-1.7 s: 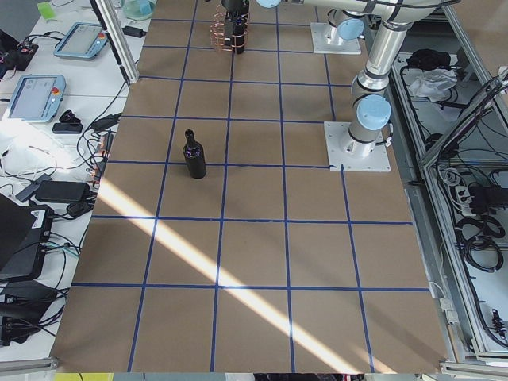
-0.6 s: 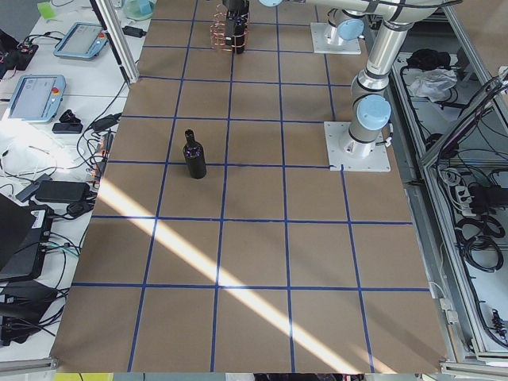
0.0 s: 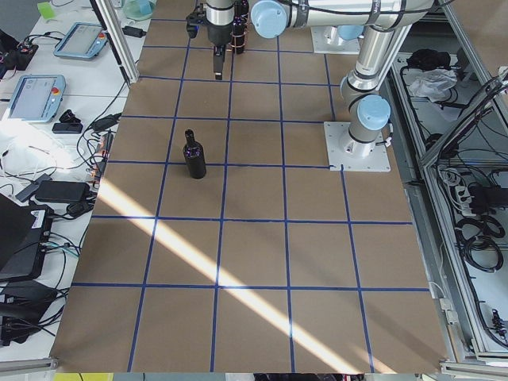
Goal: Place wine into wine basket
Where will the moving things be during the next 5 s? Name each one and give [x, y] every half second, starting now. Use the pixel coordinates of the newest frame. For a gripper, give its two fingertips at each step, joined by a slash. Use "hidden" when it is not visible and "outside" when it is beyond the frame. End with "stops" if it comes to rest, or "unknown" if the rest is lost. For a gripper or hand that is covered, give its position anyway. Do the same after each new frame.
robot's left gripper: [220, 76]/[222, 60] [201, 121]/[207, 103] [178, 139]/[185, 120] [179, 145]/[185, 127] [182, 146]/[186, 134] [183, 138]/[183, 138] [183, 139]/[184, 136] [182, 140]/[184, 135] [183, 144]/[188, 130] [187, 146]/[191, 133] [189, 144]/[191, 137]

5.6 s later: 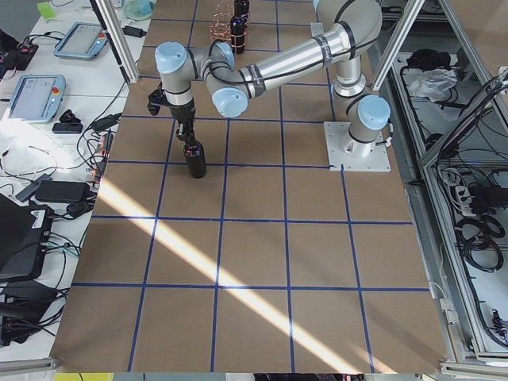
dark wine bottle: [194, 156] [213, 136] [229, 115] [240, 89] [249, 73] [253, 71] [256, 69] stops
robot's left gripper: [189, 143]/[191, 136] [201, 125]/[203, 119] [230, 98]/[229, 92] [245, 65]/[243, 60] [257, 52]/[254, 48] [259, 52]/[256, 47] [261, 53]/[257, 46] [258, 47]/[251, 33] [244, 30]/[239, 14] [239, 35]/[241, 20] [233, 45]/[239, 30]
robot's right gripper: outside outside outside outside outside outside outside outside outside outside [257, 12]/[258, 0]

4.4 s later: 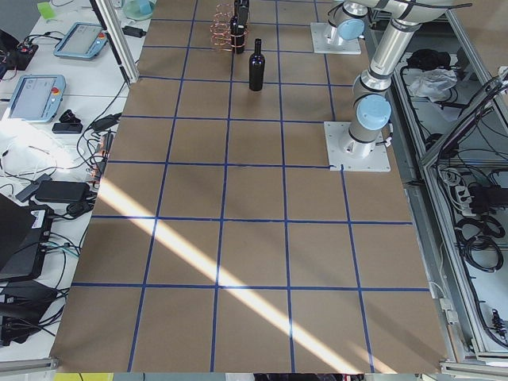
dark wine bottle: [256, 68] [256, 68] [256, 68] [256, 68] [256, 68] [256, 68] [256, 57] [255, 45] [256, 26] [258, 5] hidden
robot's left gripper: [240, 34]/[240, 18] [234, 44]/[240, 29] [234, 48]/[240, 33] [237, 50]/[242, 35] [237, 50]/[242, 35] [237, 51]/[242, 35] [237, 51]/[242, 36] [237, 52]/[241, 36] stops
robot's right gripper: outside [256, 9]/outside [259, 37]/[261, 24] [260, 48]/[261, 34] [258, 52]/[259, 39] [259, 54]/[259, 45] [258, 52]/[258, 47] [256, 34]/[256, 29] outside outside outside

